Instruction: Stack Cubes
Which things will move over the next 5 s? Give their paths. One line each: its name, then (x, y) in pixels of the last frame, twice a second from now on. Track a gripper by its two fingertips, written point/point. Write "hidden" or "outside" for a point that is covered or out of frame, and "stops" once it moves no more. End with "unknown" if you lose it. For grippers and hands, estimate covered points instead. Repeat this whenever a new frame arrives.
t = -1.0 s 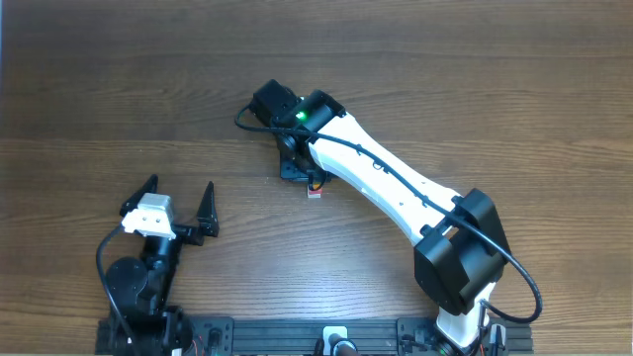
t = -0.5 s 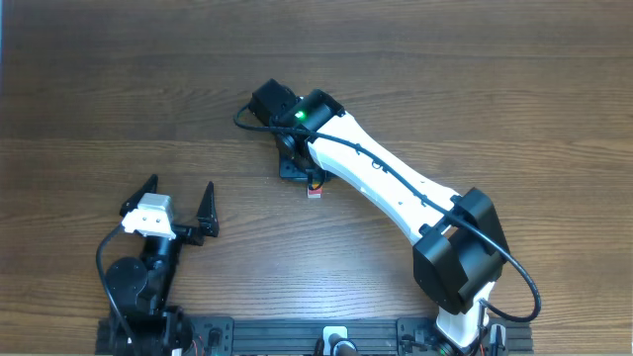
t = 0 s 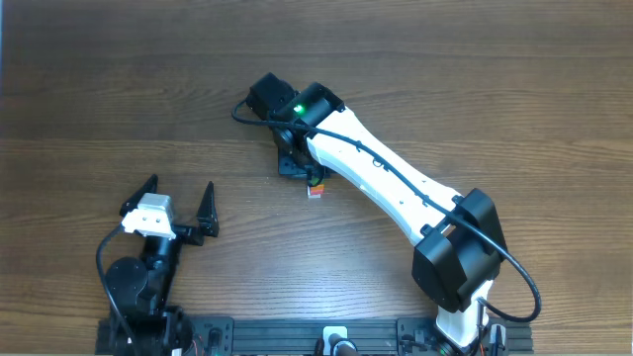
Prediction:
right gripper: (305, 164)/(320, 164) (307, 168)/(323, 168) (306, 168)/(322, 168) (306, 168)/(321, 168) (306, 170)/(322, 170) (302, 172)/(327, 172) (290, 169)/(348, 169) (313, 152)/(371, 152) (377, 152)/(435, 156) (428, 170)/(484, 178) (440, 180)/(495, 191)

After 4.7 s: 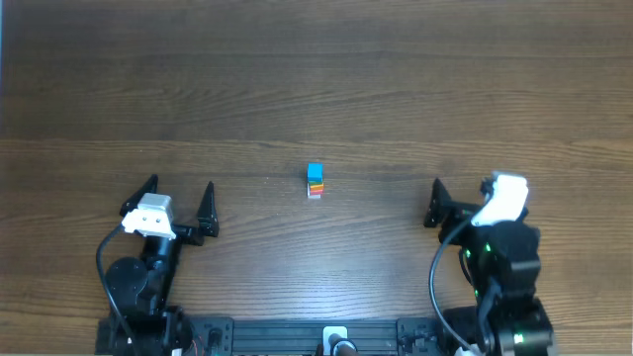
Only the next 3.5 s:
right gripper: (437, 179)/(493, 188) (442, 181)/(496, 192) (443, 183)/(499, 192) (436, 181)/(497, 179) (445, 179)/(507, 179) stops

